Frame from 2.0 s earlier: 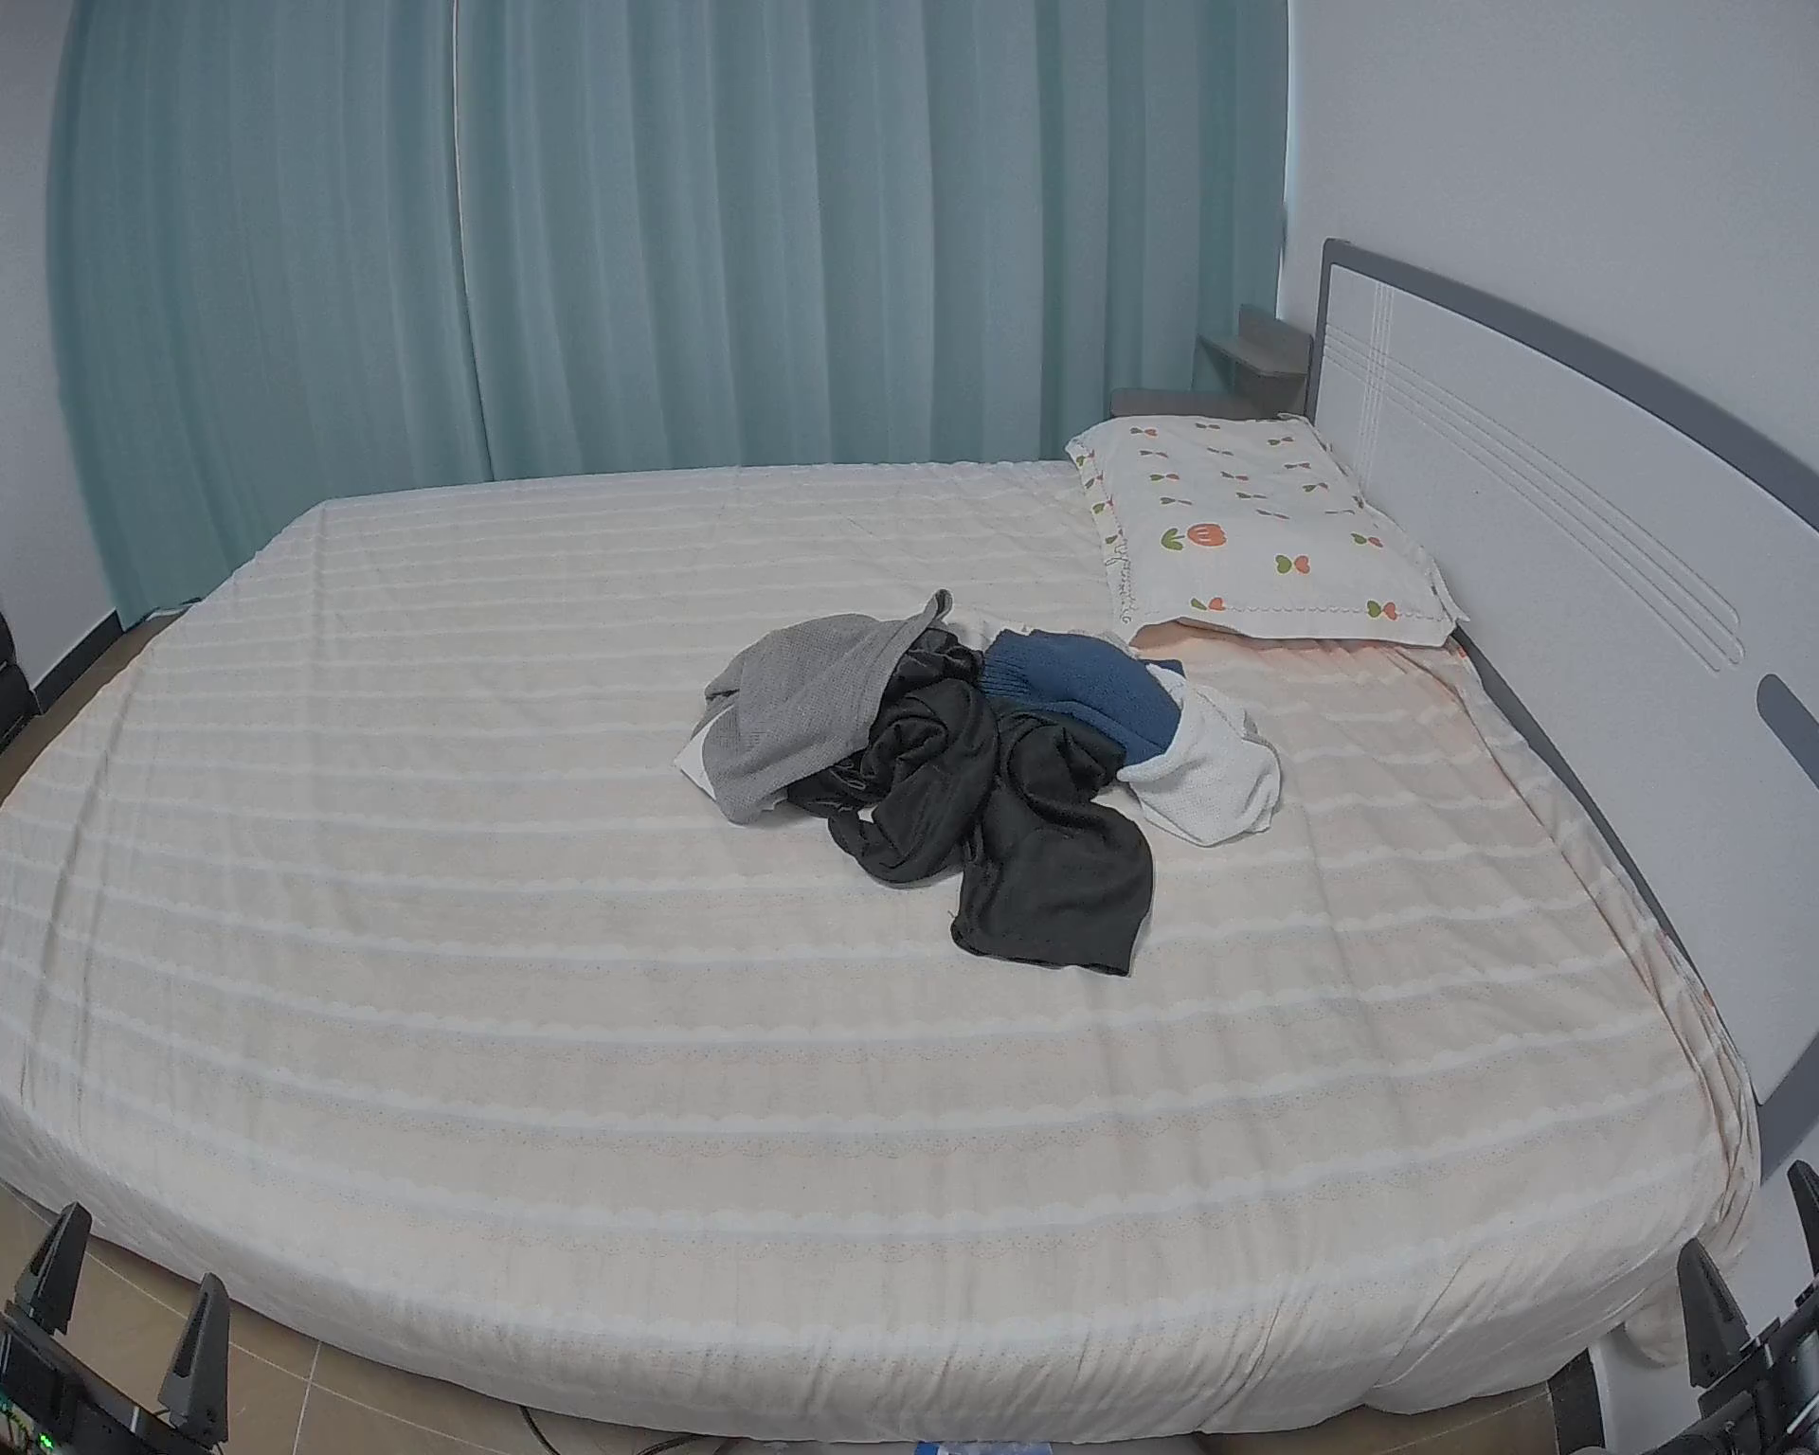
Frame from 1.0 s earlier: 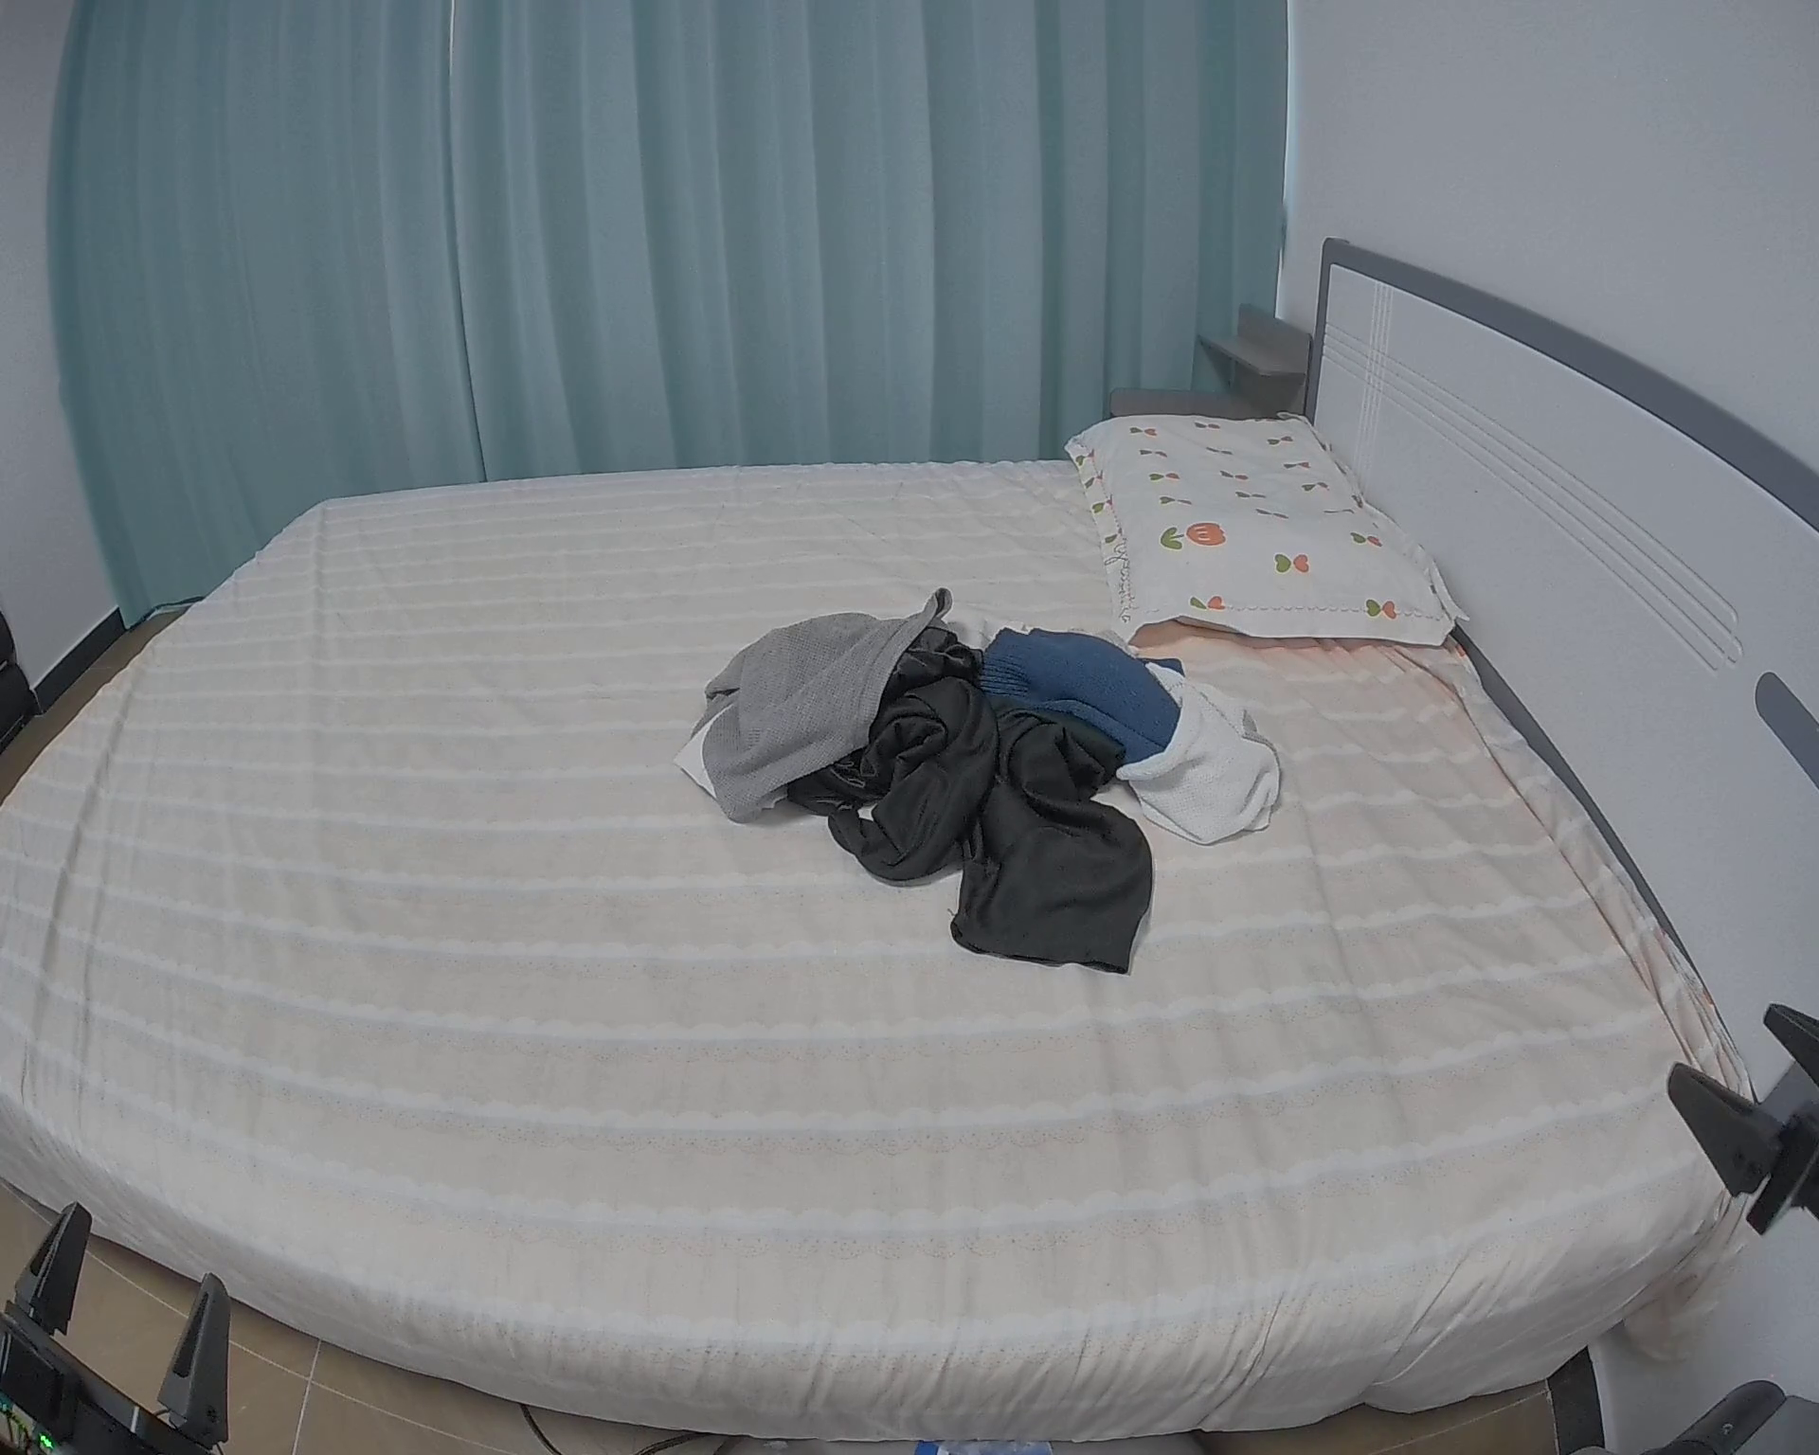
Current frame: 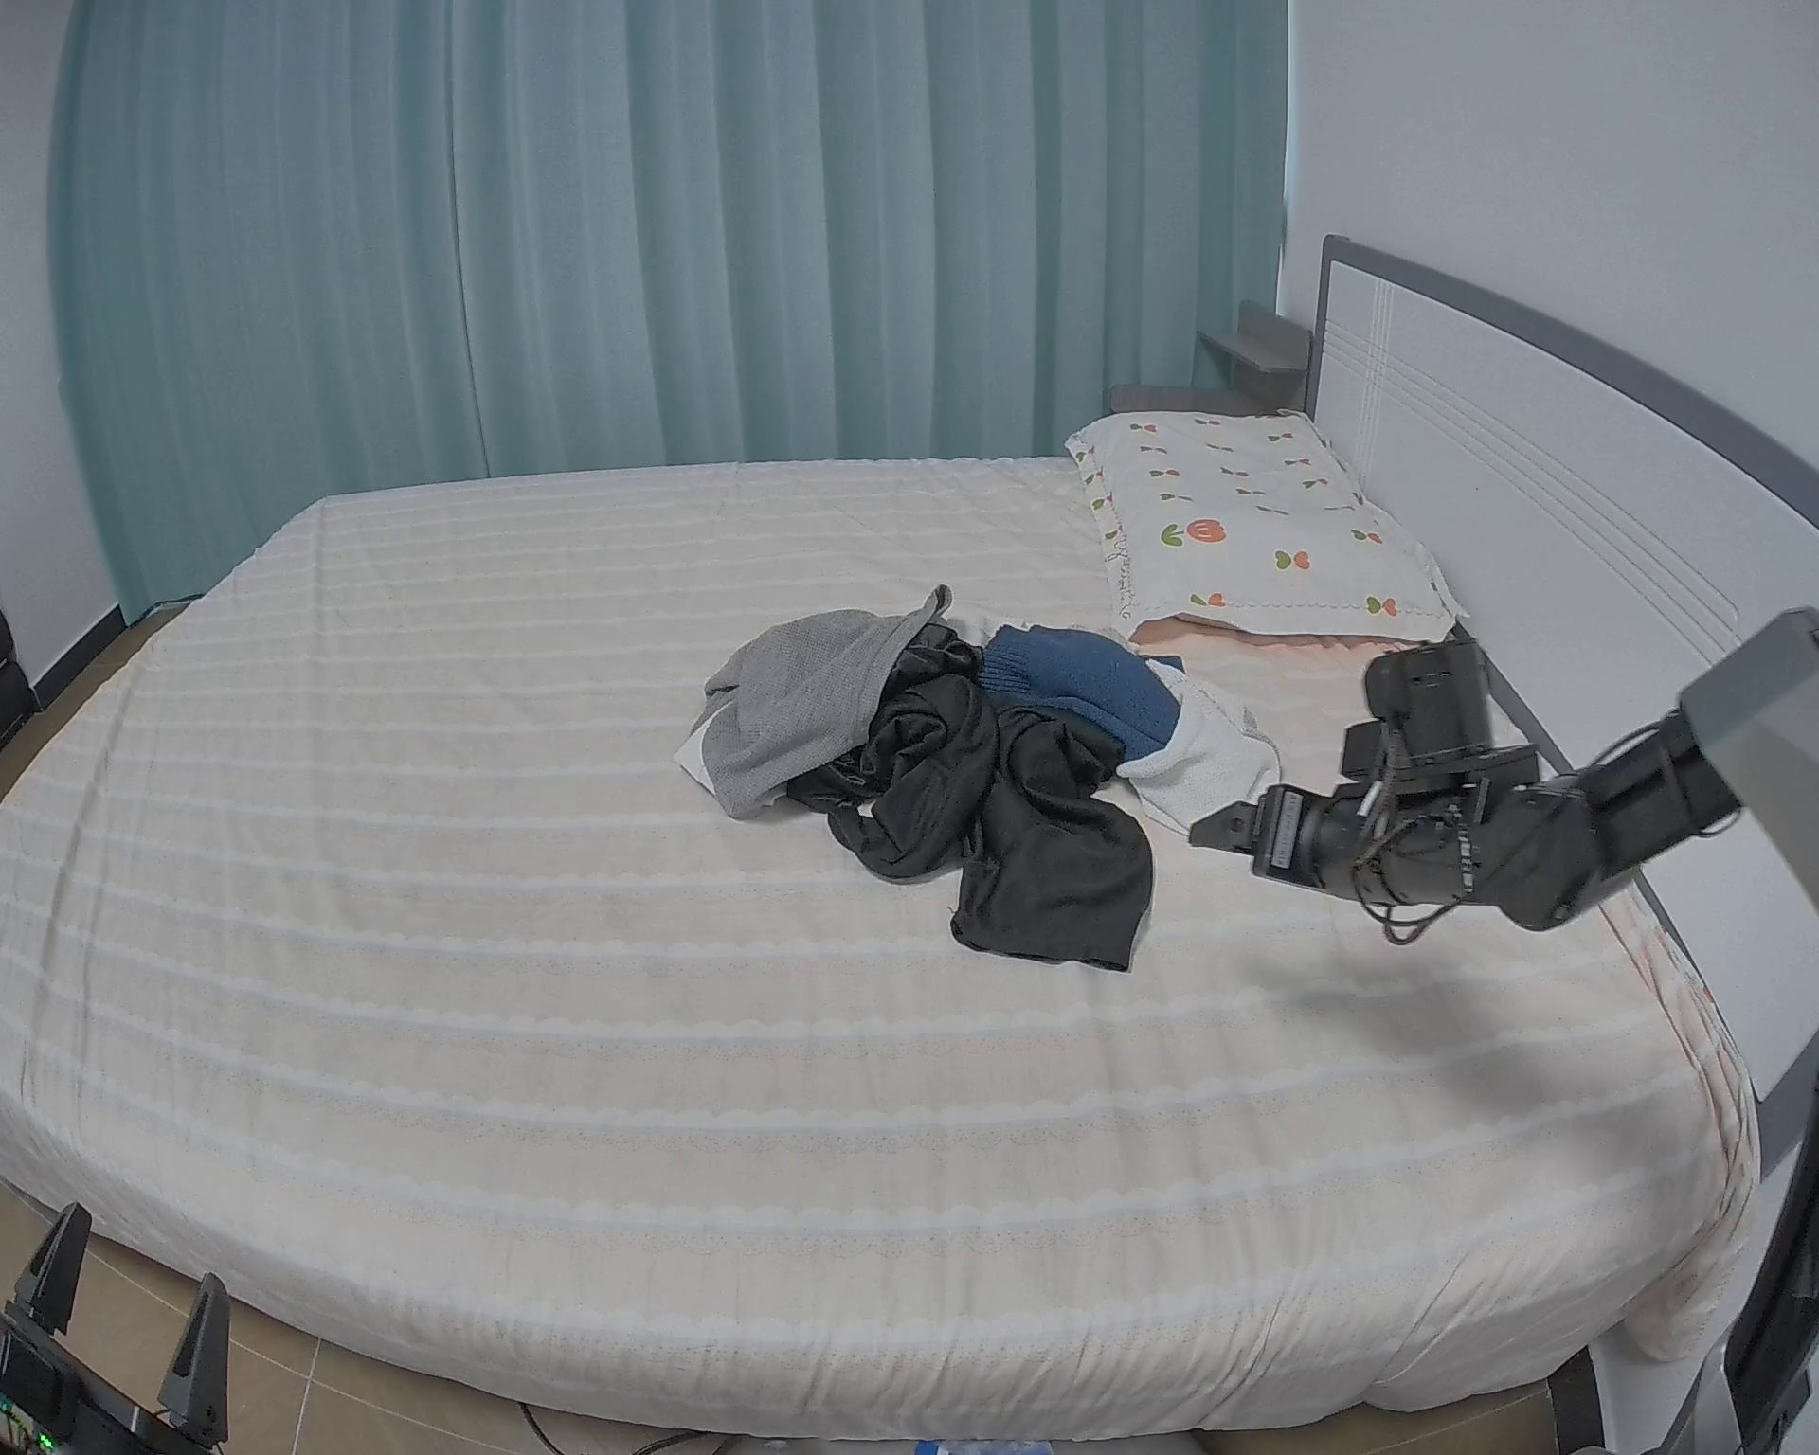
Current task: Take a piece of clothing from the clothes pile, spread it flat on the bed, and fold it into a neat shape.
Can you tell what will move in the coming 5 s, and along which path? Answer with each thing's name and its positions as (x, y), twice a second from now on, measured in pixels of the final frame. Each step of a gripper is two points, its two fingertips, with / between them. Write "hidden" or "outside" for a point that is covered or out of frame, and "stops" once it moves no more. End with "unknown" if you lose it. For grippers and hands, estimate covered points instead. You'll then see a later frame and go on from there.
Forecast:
black T-shirt: (995, 824) (995, 824) (995, 824) (999, 829) (1039, 842) (1144, 815) (1197, 844) (1198, 882) (1183, 903) (1181, 902) (1192, 885)
robot's left gripper: (88, 1211)/(216, 1281) (88, 1211)/(216, 1281) (88, 1211)/(216, 1281) (88, 1211)/(216, 1281) (88, 1211)/(216, 1281) (88, 1211)/(216, 1281) (63, 1180)/(183, 1260) (134, 1061)/(244, 1139) (396, 1040)/(527, 1088) (668, 1041)/(799, 1074) (807, 1038)/(931, 1032)
robot's right gripper: (1172, 818)/(1283, 853) (1047, 867)/(1150, 909) (1064, 892)/(1082, 900) (1089, 912)/(1095, 916) (1179, 867)/(1185, 872) (1362, 553)/(1363, 562) (1415, 524)/(1415, 535) (1395, 566)/(1395, 577) (1367, 606)/(1368, 615) (1371, 570)/(1373, 579) (1386, 517)/(1388, 527)

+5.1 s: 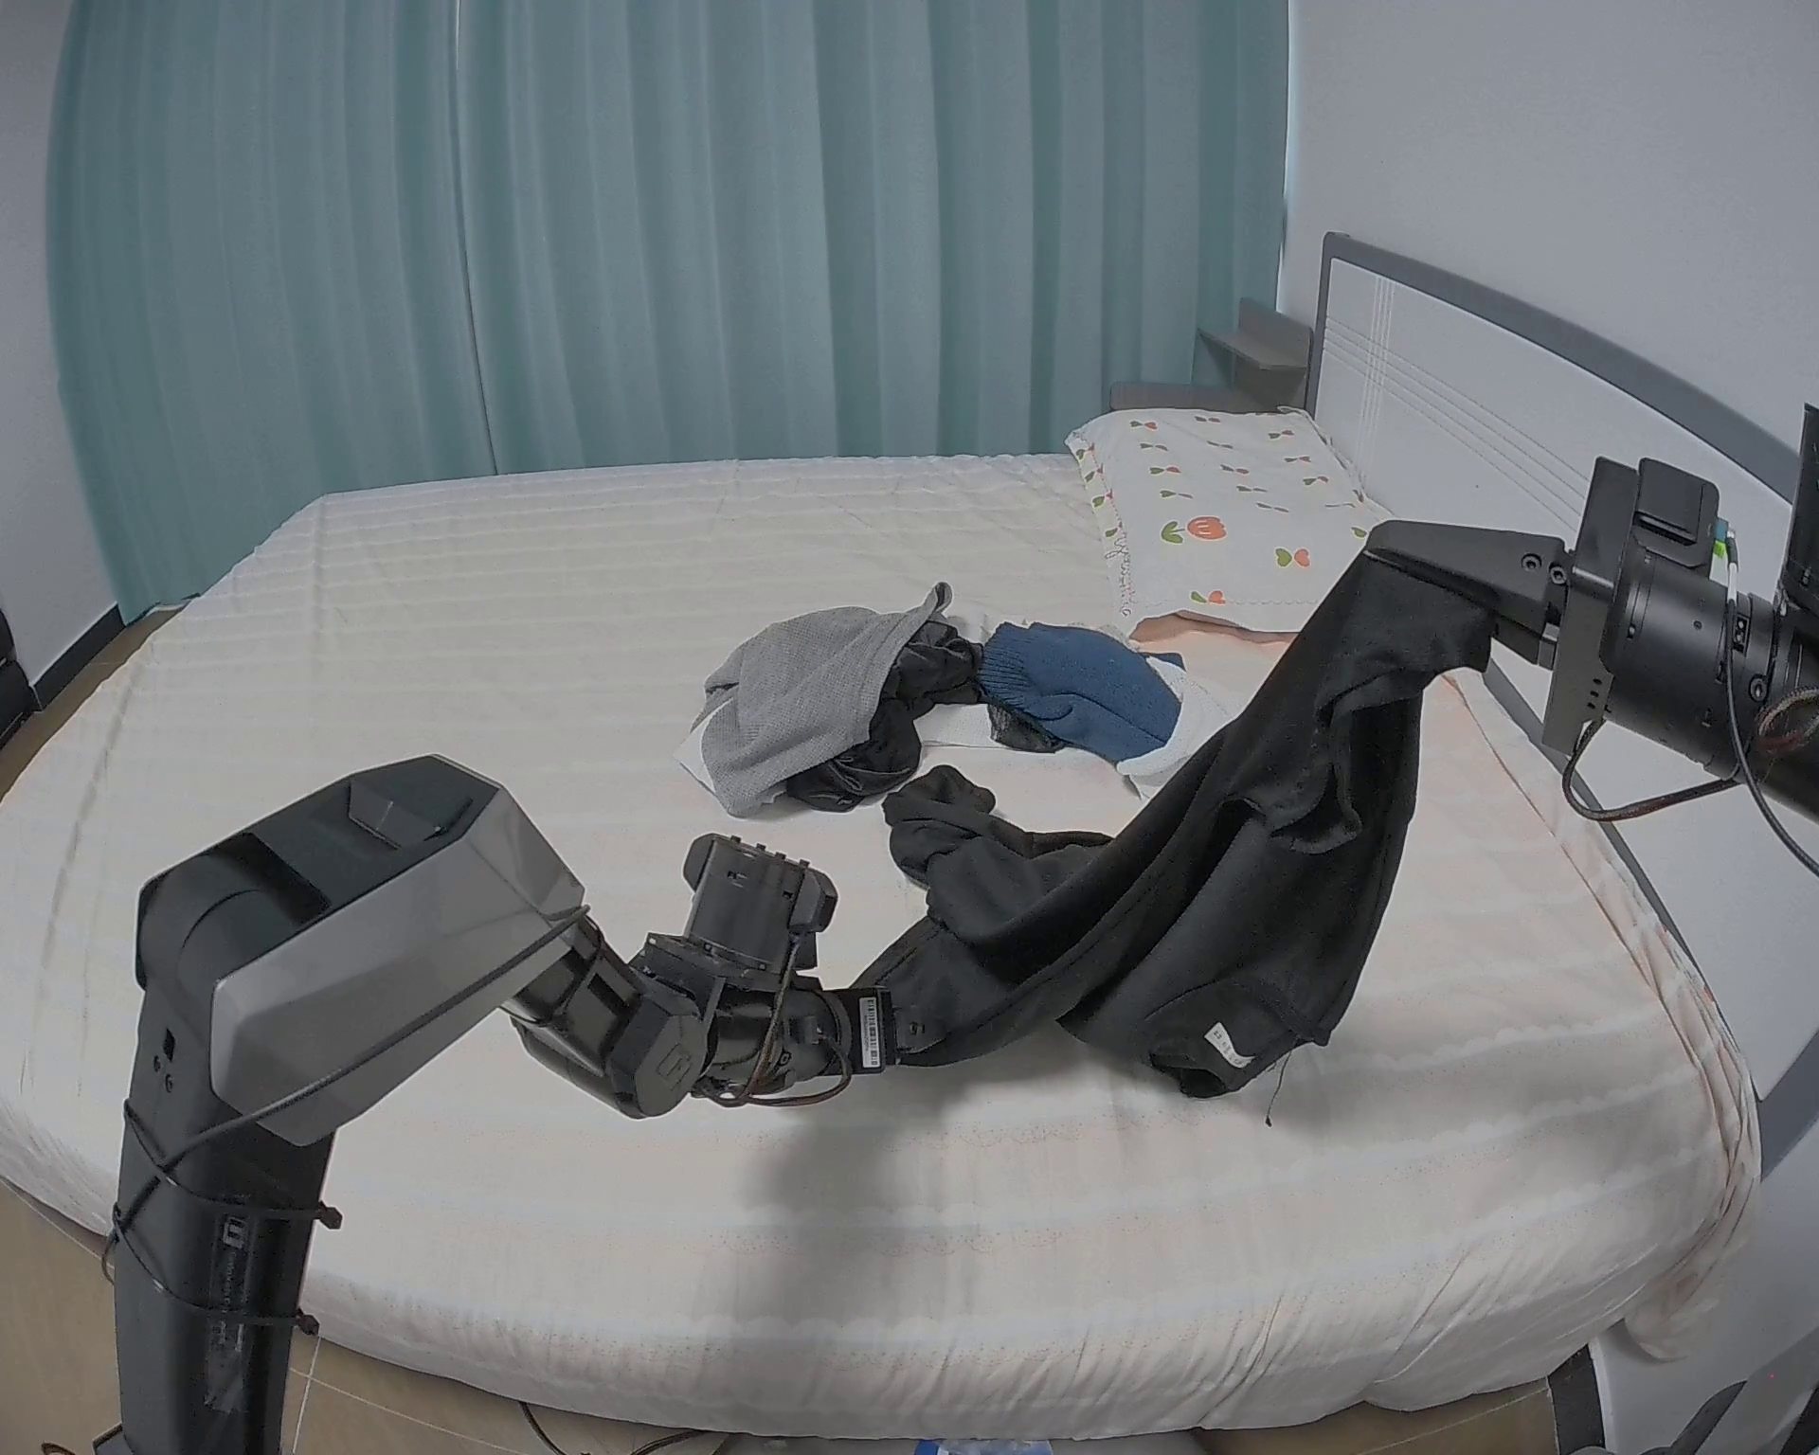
black T-shirt: (1194, 881) (1194, 881) (1182, 906) (1130, 929) (1078, 952) (1026, 975) (1029, 958) (1060, 952) (1091, 952) (1103, 972) (1110, 988)
robot's left gripper: (814, 1035)/(937, 1025) (872, 1011)/(879, 1009) (836, 914)/(844, 910) (702, 675)/(709, 669) (698, 848)/(705, 841) (733, 939)/(740, 933) (724, 931)/(731, 924) (707, 908)/(713, 901) (694, 893)/(700, 885) (667, 944)/(673, 937) (649, 948)/(655, 942)
robot's right gripper: (1386, 516)/(1387, 526) (1388, 524)/(1389, 533) (1355, 590)/(1357, 599) (1372, 321)/(1374, 330) (1319, 701)/(1322, 708) (1268, 813)/(1272, 819) (1281, 793)/(1286, 799) (1285, 773)/(1289, 779) (1302, 714)/(1306, 720) (1299, 724)/(1303, 730) (1287, 737)/(1291, 744)

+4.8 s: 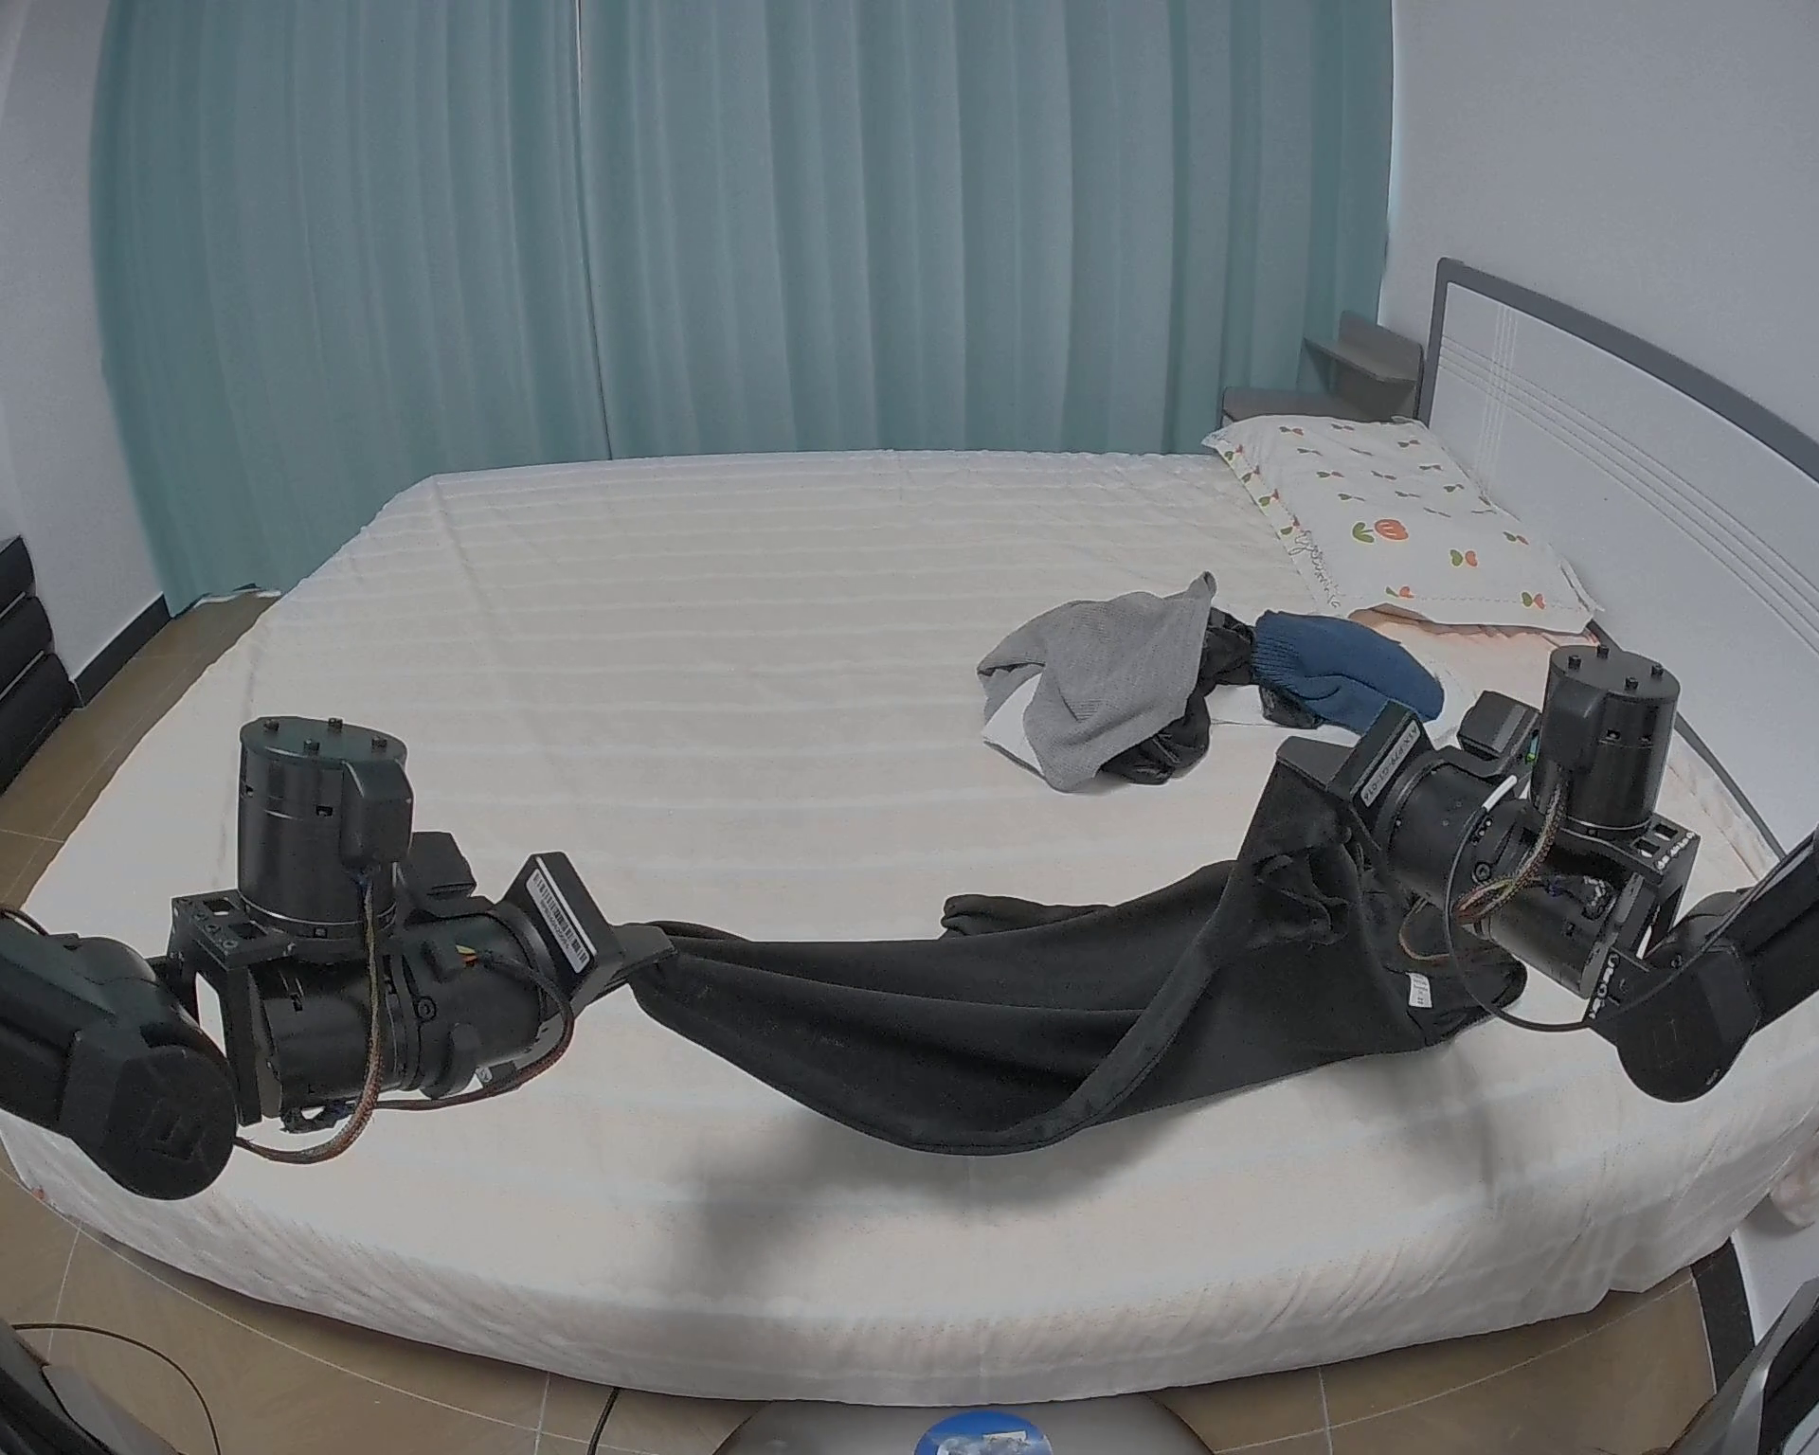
black T-shirt: (1111, 989) (1108, 986) (1106, 986) (1098, 991) (1086, 990) (1073, 988) (1060, 986) (1042, 942) (1025, 899) (1012, 962) (1002, 1098)
robot's left gripper: (656, 953)/(662, 946) (645, 948)/(651, 942) (636, 942)/(642, 934) (619, 941)/(625, 933) (570, 952)/(575, 944) (552, 998)/(557, 991) (451, 875)/(456, 866) (336, 497)/(340, 483) (507, 563)/(513, 553) (596, 714)/(601, 706) (665, 825)/(670, 819)
robot's right gripper: (1292, 736)/(1296, 742) (1291, 726)/(1296, 732) (1287, 726)/(1291, 732) (1277, 725)/(1281, 731) (1335, 756)/(1339, 763) (1401, 776)/(1404, 782) (1539, 599)/(1540, 607) (1673, 154)/(1675, 165) (1458, 272)/(1462, 281) (1333, 479)/(1336, 486) (1265, 693)/(1269, 698)

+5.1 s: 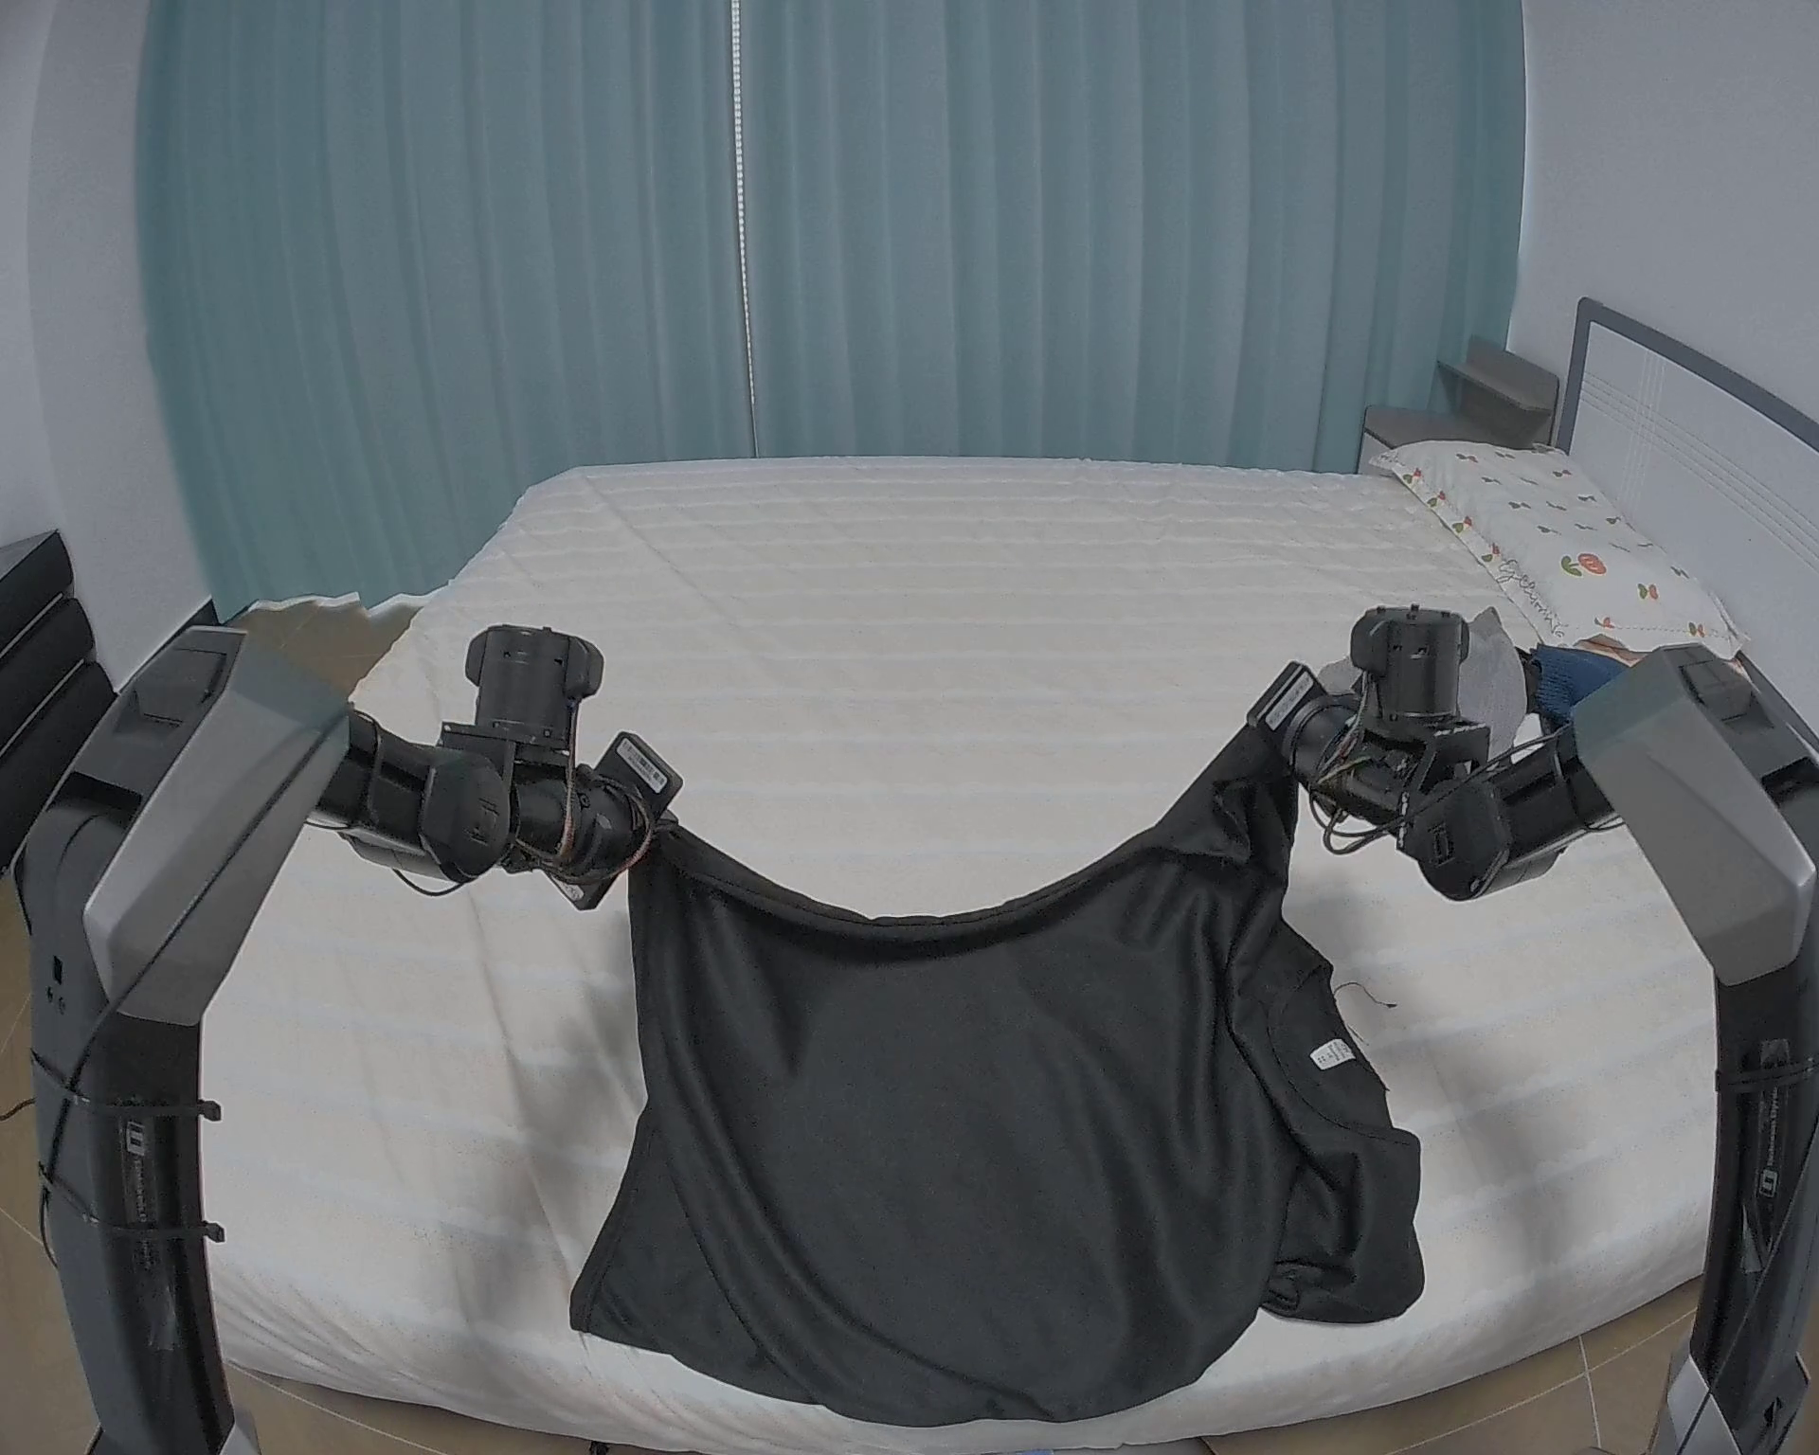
black T-shirt: (1000, 1125) (998, 1131) (998, 1134) (996, 1128) (992, 1091) (983, 1045) (938, 1043) (909, 1054) (909, 1054) (917, 1023) (918, 1017)
robot's left gripper: (673, 843)/(677, 837) (661, 909)/(717, 824) (613, 920)/(672, 823) (583, 1009)/(644, 904) (589, 1095)/(655, 988) (590, 1093)/(655, 984) (578, 1086)/(645, 975) (544, 1125)/(611, 1013) (521, 1188)/(589, 1079) (508, 1190)/(584, 1093) (519, 1154)/(588, 1073)
robot's right gripper: (1261, 721)/(1265, 726) (1253, 755)/(1317, 832) (1306, 764)/(1349, 859) (1334, 853)/(1381, 944) (1334, 955)/(1381, 1040) (1330, 961)/(1378, 1047) (1340, 937)/(1388, 1024) (1270, 974)/(1333, 1053) (1288, 1025)/(1356, 1101) (1289, 1033)/(1357, 1108) (1282, 1039)/(1351, 1114)

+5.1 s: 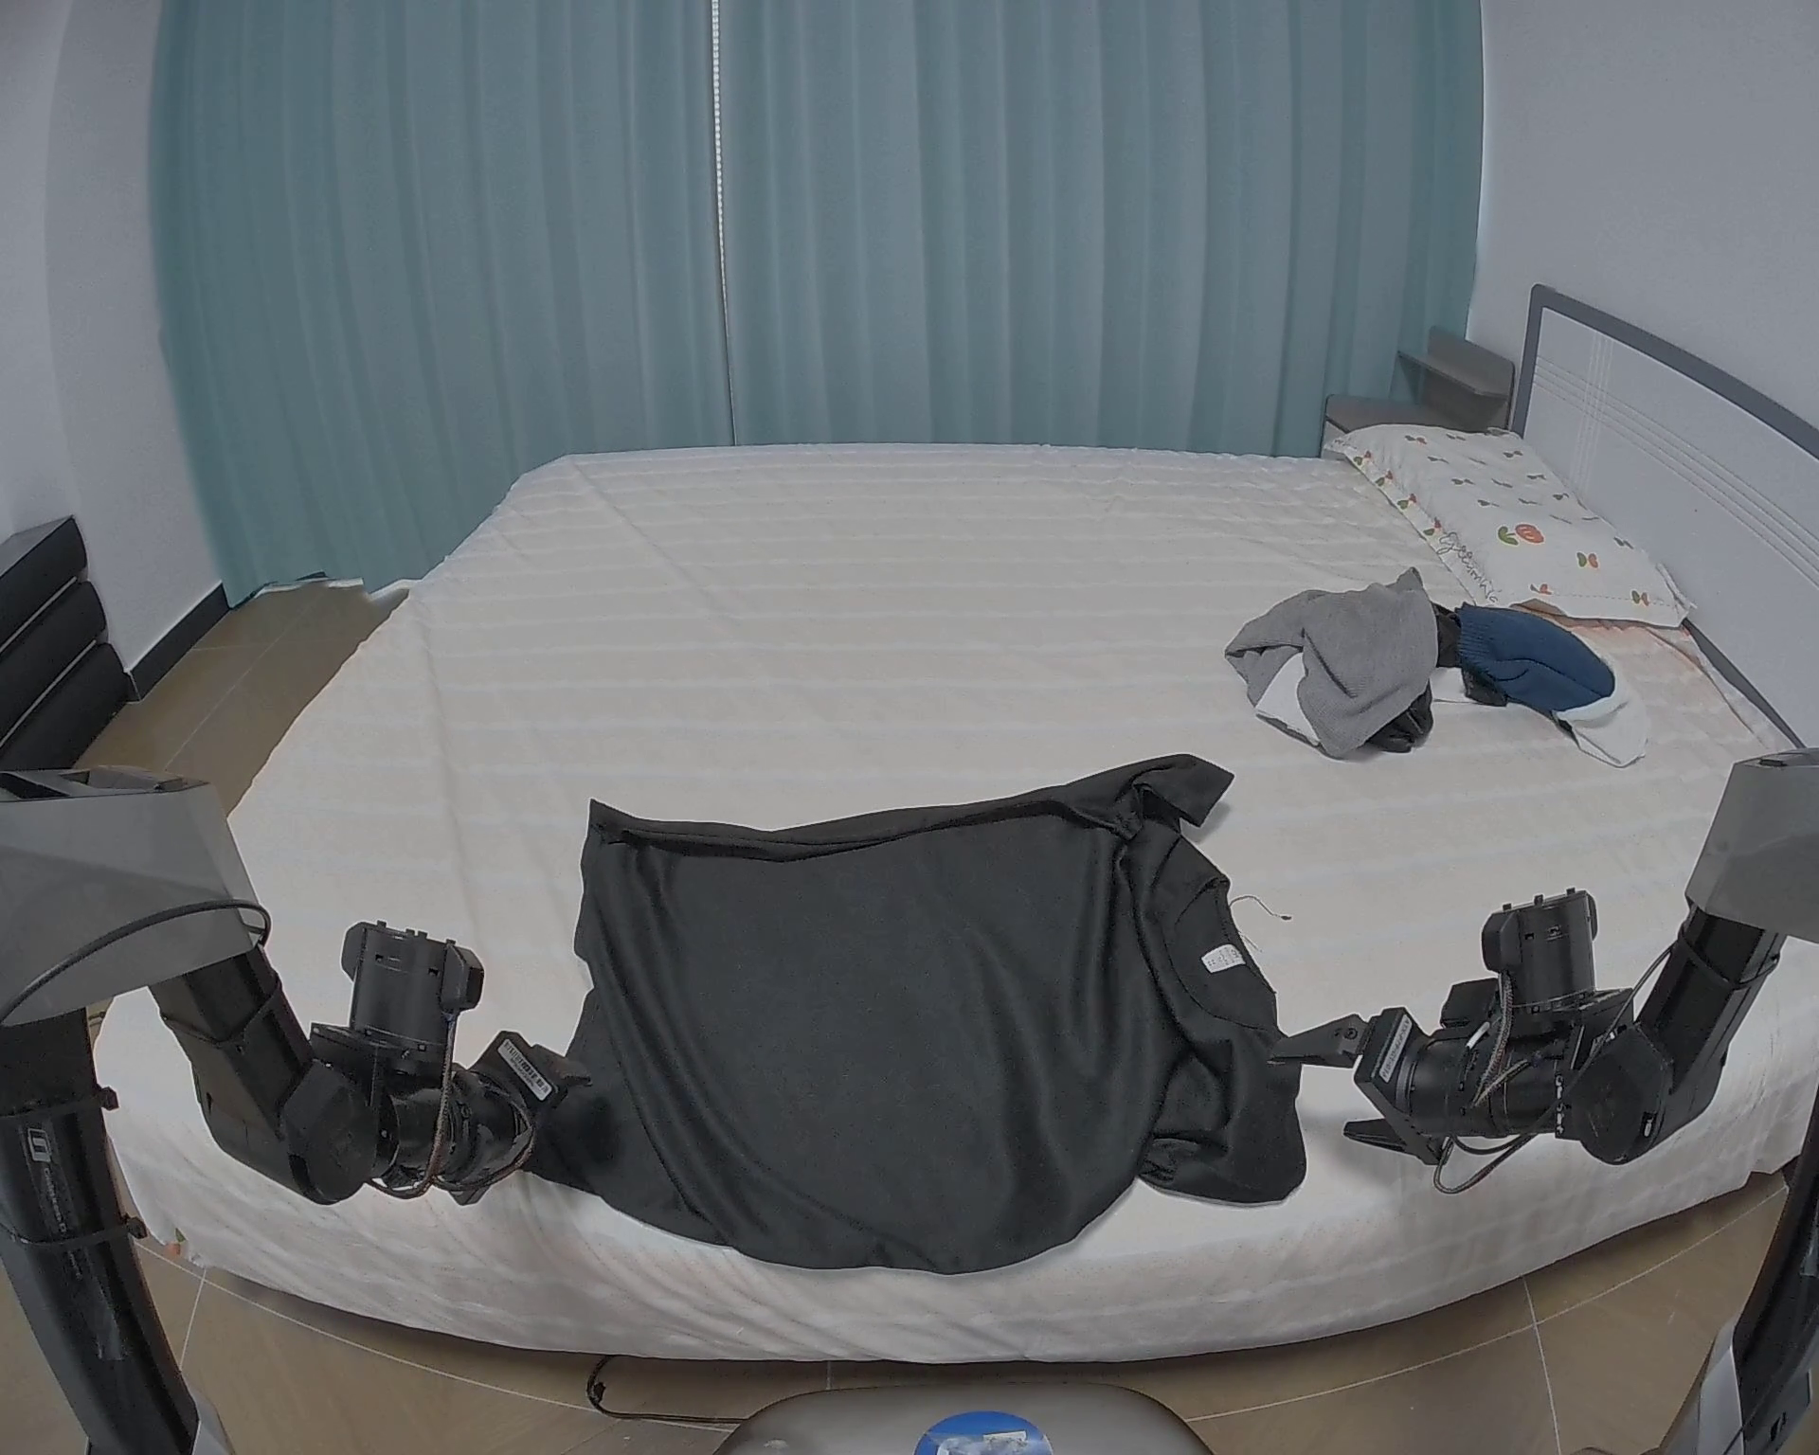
black T-shirt: (918, 1017) (918, 1017) (910, 1008) (902, 983) (903, 948) (896, 943) (889, 939) (884, 935) (884, 935) (903, 944) (938, 979)
robot's left gripper: (530, 1142)/(574, 1091) (520, 1103)/(524, 1098) (497, 1081)/(501, 1075) (483, 1056)/(487, 1051) (461, 1020)/(464, 1015) (467, 1031)/(470, 1025) (479, 1035)/(481, 1029) (487, 1045)/(490, 1040) (487, 1045)/(490, 1039) (487, 1049)/(490, 1043) (479, 1078)/(482, 1072)
robot's right gripper: (1280, 1039)/(1349, 1113) (1256, 1023)/(1324, 1091) (1270, 1015)/(1274, 1018) (1250, 864)/(1254, 868) (1222, 807)/(1225, 811) (1182, 775)/(1241, 839) (1209, 859)/(1279, 934) (1142, 970)/(1219, 1052) (1104, 972)/(1168, 1035) (1236, 1022)/(1240, 1027) (1353, 1115)/(1358, 1119)

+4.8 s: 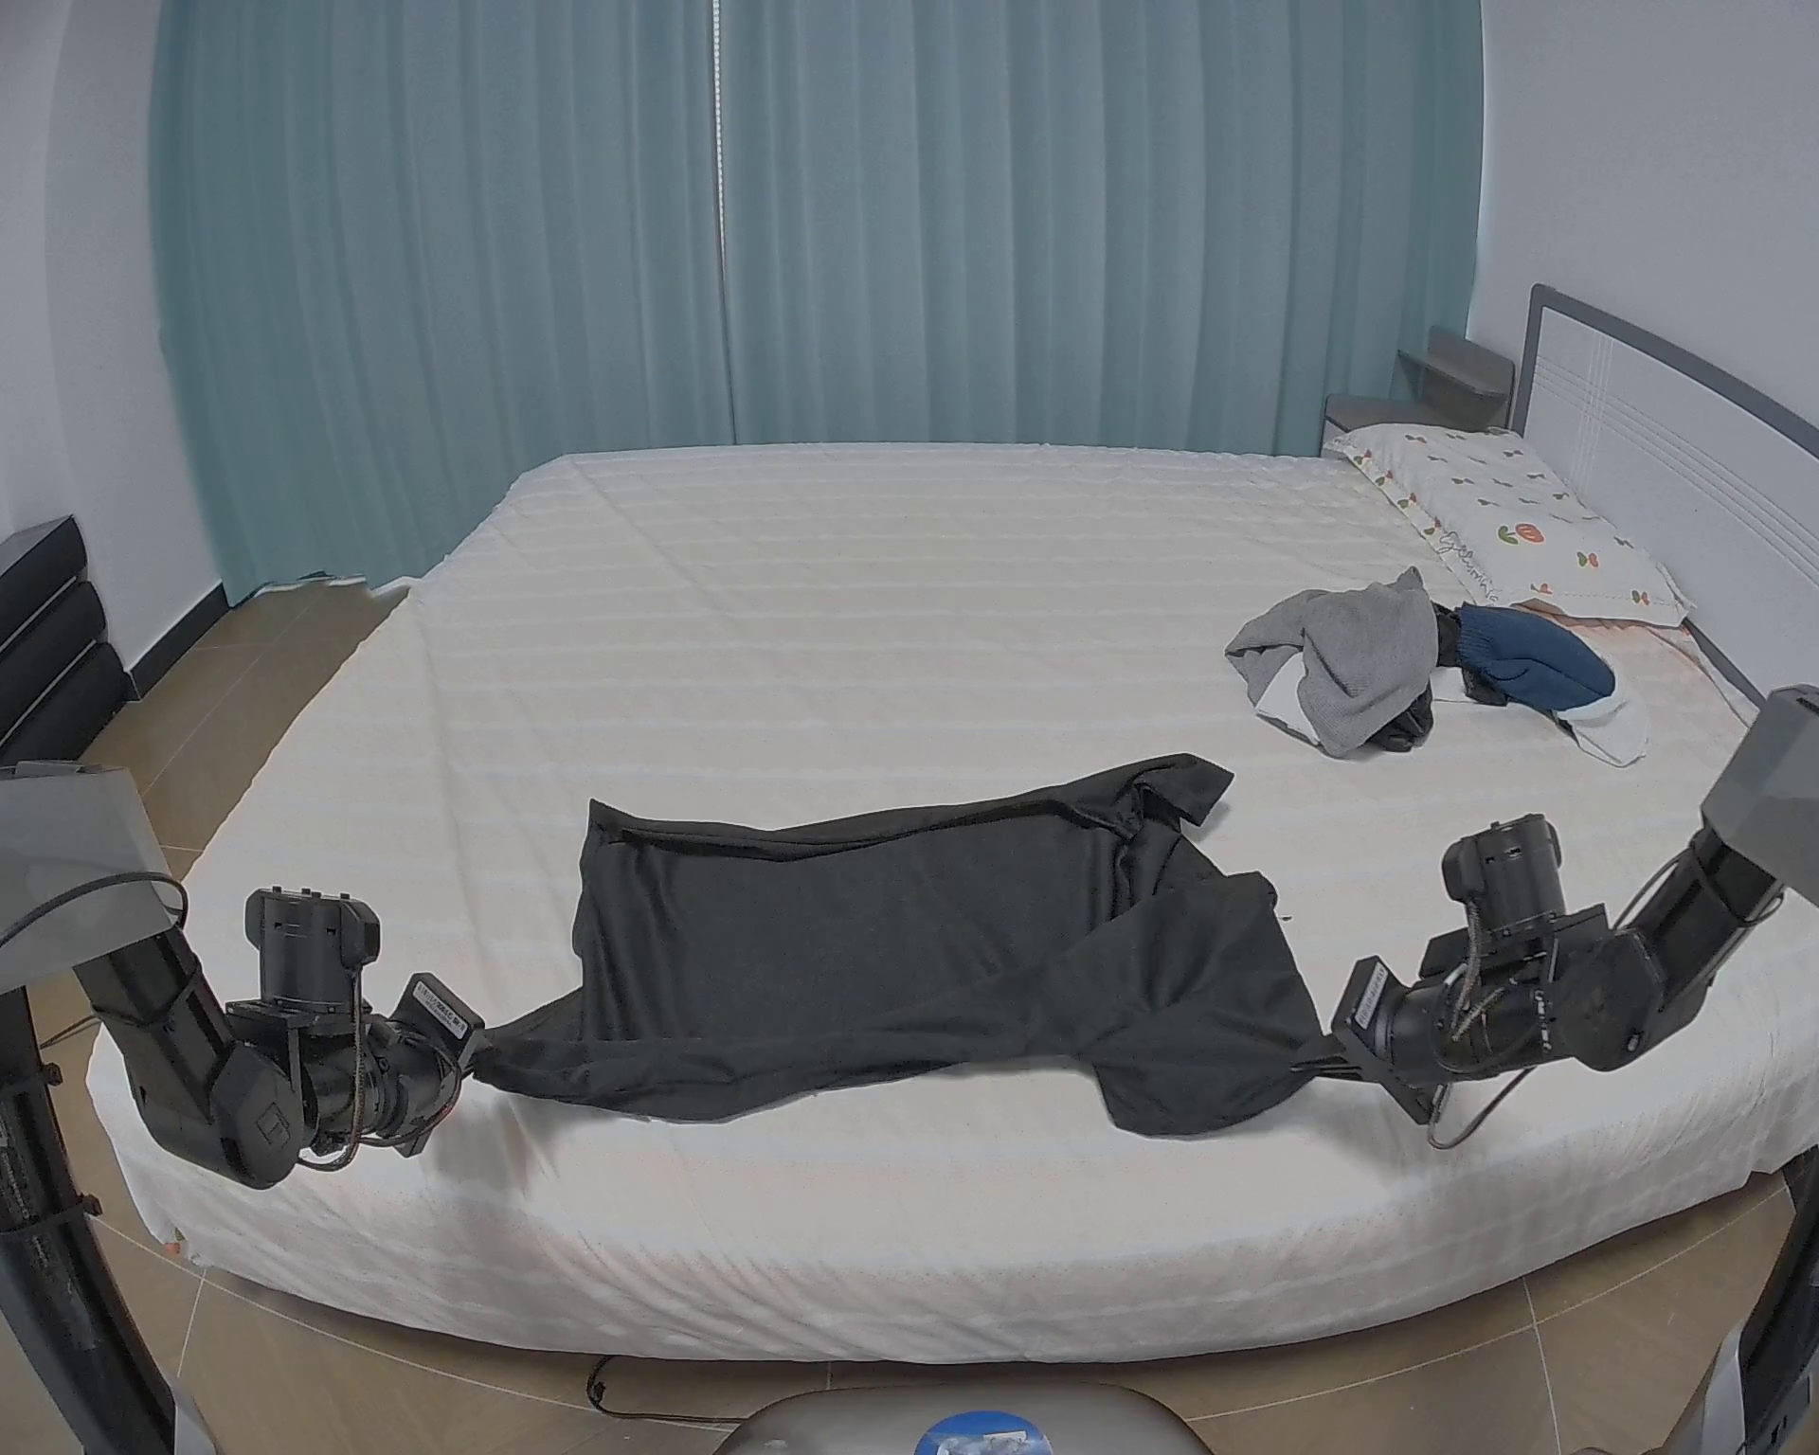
black T-shirt: (932, 958) (946, 1012) (942, 1019) (938, 1026) (941, 1033) (972, 1037) (972, 1094) (970, 1135) stops
robot's left gripper: (485, 1056)/(488, 1050) (473, 1136)/(478, 1132) (483, 1163)/(503, 1147) (451, 1166)/(542, 1089) (457, 1134)/(530, 1037) (468, 1120)/(528, 1010) (468, 1110)/(526, 999) (466, 1083)/(523, 972) (513, 946)/(569, 840) (567, 918)/(627, 825) (606, 912)/(617, 898)
robot's right gripper: (1314, 1063)/(1319, 1067) (1373, 1183)/(1378, 1185) (1347, 1248)/(1368, 1254) (1291, 1073)/(1381, 1132) (1247, 968)/(1309, 1058) (1242, 992)/(1299, 1089) (1237, 995)/(1292, 1094) (1239, 982)/(1290, 1085) (1250, 958)/(1291, 1068) (1248, 964)/(1286, 1071) (1293, 914)/(1327, 1020)

